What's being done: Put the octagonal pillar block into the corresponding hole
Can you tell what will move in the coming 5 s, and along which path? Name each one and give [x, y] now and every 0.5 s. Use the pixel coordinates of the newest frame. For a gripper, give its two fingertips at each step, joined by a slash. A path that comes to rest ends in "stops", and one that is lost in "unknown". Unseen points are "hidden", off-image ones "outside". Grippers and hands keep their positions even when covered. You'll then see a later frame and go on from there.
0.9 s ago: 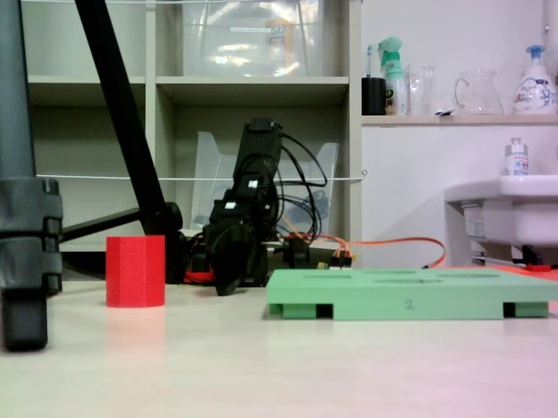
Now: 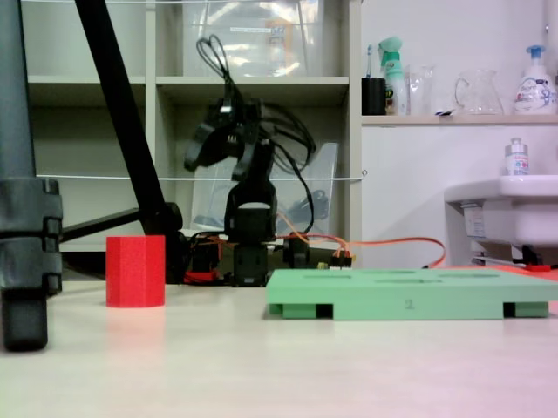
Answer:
red octagonal pillar block: [135, 271] [135, 271] [135, 271] [135, 271] [137, 271] [138, 270] [139, 270] [222, 210] [330, 188] [425, 215] [454, 229]
gripper: [195, 184]/[226, 191] [138, 188]/[196, 193] [119, 228]/[178, 230] [104, 249]/[164, 251] [97, 266]/[158, 267] [105, 273]/[161, 272] [110, 275]/[164, 273] [169, 214]/[217, 214] [294, 171]/[346, 167] [400, 205]/[450, 192] [426, 223]/[473, 208]

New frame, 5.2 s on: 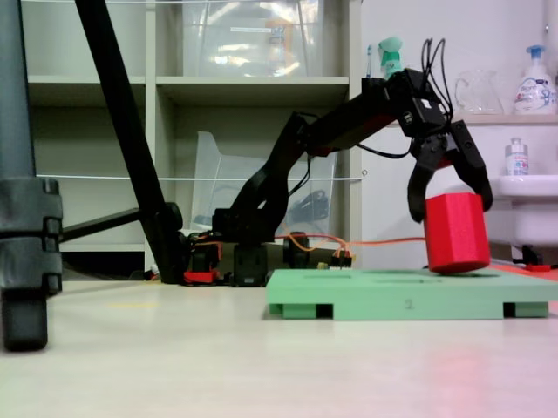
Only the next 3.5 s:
red octagonal pillar block: [457, 233] [460, 242] [464, 252] [467, 262] [467, 264] stops
gripper: [428, 224]/[476, 209] [435, 229]/[483, 213] [438, 246]/[486, 231] [440, 256]/[490, 240] [365, 117]/[408, 119] [204, 76]/[240, 99] [207, 223]/[224, 254] [228, 274]/[233, 300]

